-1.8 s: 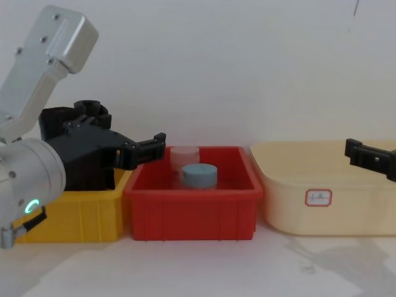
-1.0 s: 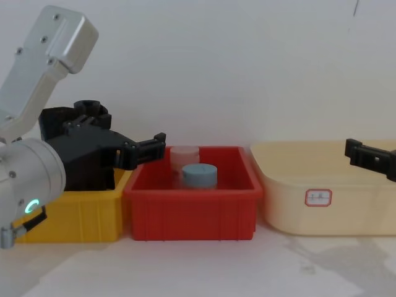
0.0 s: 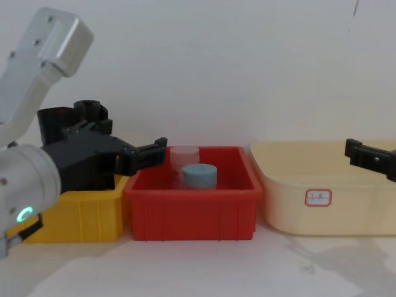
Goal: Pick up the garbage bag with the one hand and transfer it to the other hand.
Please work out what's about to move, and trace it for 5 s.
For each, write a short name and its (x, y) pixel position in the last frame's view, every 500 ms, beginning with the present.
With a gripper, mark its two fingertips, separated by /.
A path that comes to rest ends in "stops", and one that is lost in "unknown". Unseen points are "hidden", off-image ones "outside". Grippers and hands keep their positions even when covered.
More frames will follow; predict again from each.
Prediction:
black garbage bag roll: (67, 166) (67, 166) (67, 166) (67, 166) (65, 165) (61, 166) (72, 153) (96, 104) (127, 64) (167, 73) (204, 91)
robot's left gripper: (115, 124)/(167, 144) (66, 138)/(120, 152) (32, 132)/(85, 140) (33, 123)/(82, 129) (36, 123)/(83, 129) (44, 126)/(73, 131) (60, 124)/(83, 129) (92, 65)/(114, 73) (122, 18)/(144, 25) (166, 36)/(188, 41) (197, 52)/(219, 54)
robot's right gripper: (347, 141)/outside (347, 141)/outside (347, 141)/outside (347, 141)/outside (347, 141)/outside (347, 141)/outside (347, 141)/outside (337, 116)/(390, 107) (313, 105)/(359, 92) (276, 116)/(316, 99) (246, 128)/(284, 112)

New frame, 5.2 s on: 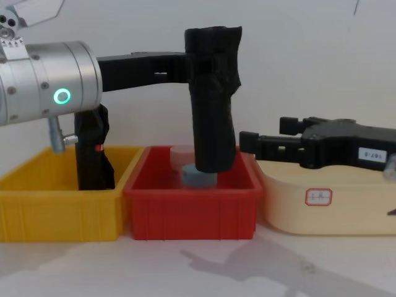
black garbage bag roll: (213, 97) (231, 101) (249, 107) (265, 118) (268, 121) (271, 116) (280, 93) (286, 88) (306, 88) (330, 98) (342, 143)
robot's left gripper: (205, 56)/(227, 58) (221, 60)/(244, 59) (241, 67)/(264, 64) (256, 78)/(279, 74) (260, 83)/(283, 78) (252, 86)/(296, 78) (224, 79)/(272, 69) (185, 56)/(232, 40) (128, 46)/(176, 30) (102, 47)/(151, 32) (96, 48)/(145, 33)
robot's right gripper: (239, 136)/(277, 120) (227, 149)/(266, 132) (217, 148)/(257, 131) (218, 145)/(257, 130) (226, 142)/(250, 133) (230, 135)/(251, 128) (238, 114)/(258, 109) (248, 108)/(268, 103) (272, 106)/(291, 102) (306, 100)/(328, 96) (312, 98)/(350, 93)

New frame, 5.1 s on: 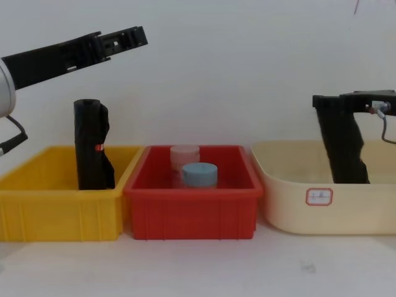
black garbage bag roll: (343, 153) (341, 162) (340, 193) hidden hidden hidden hidden hidden hidden hidden hidden
robot's right gripper: (313, 98)/(352, 92) (316, 96)/(355, 91) (302, 78)/(340, 76) (274, 64)/(311, 62) (236, 114)/(271, 100) (206, 153)/(240, 132) (187, 161)/(221, 141) (182, 166)/(217, 146) (184, 173)/(218, 154) (179, 179)/(213, 161) (179, 173)/(203, 163)

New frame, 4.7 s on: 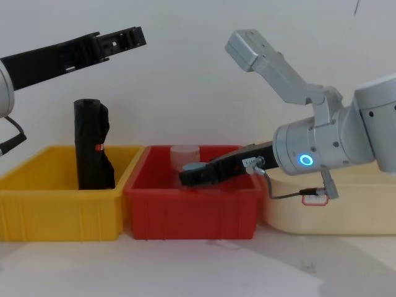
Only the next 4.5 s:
toothpick jar with blue lid: (199, 194) (196, 193) (222, 163) (248, 133) (274, 103) (292, 145) (302, 171) (300, 172) (297, 174) (296, 174)
robot's right gripper: (178, 177)/(209, 161) (179, 172)/(204, 162) (189, 145)/(214, 139) (223, 80)/(249, 79) (264, 73)/(289, 72) (291, 97)/(317, 92) (296, 96)/(337, 88) (287, 95)/(327, 90) (267, 108)/(307, 103) (257, 114)/(296, 108)

